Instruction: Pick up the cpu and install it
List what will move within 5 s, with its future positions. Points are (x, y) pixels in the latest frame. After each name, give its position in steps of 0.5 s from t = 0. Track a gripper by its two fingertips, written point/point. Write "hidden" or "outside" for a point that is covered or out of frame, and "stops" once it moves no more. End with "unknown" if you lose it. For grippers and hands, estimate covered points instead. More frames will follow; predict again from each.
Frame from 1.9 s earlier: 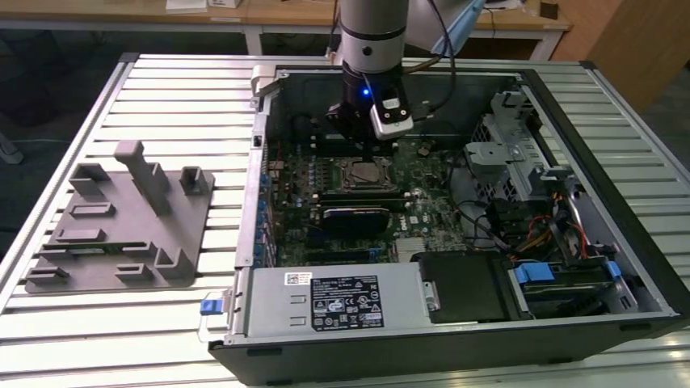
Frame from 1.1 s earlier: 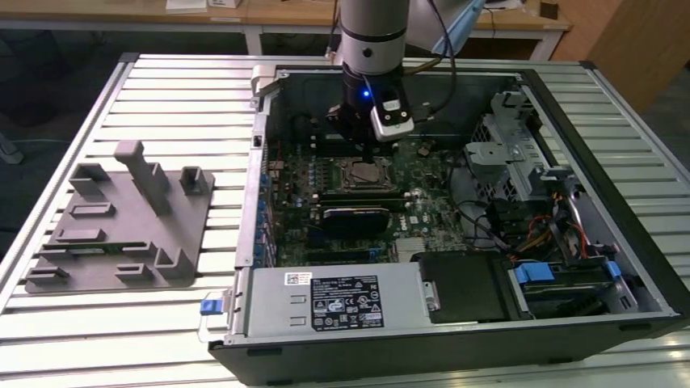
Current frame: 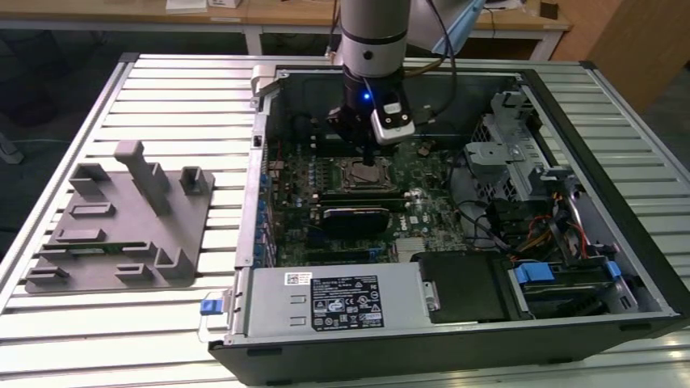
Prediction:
gripper: (368, 162)/(368, 162) (368, 164)/(368, 164) (369, 167)/(368, 167) (369, 169)/(369, 169) (369, 170)/(369, 170) (370, 172)/(369, 172) (370, 174)/(369, 174) stops

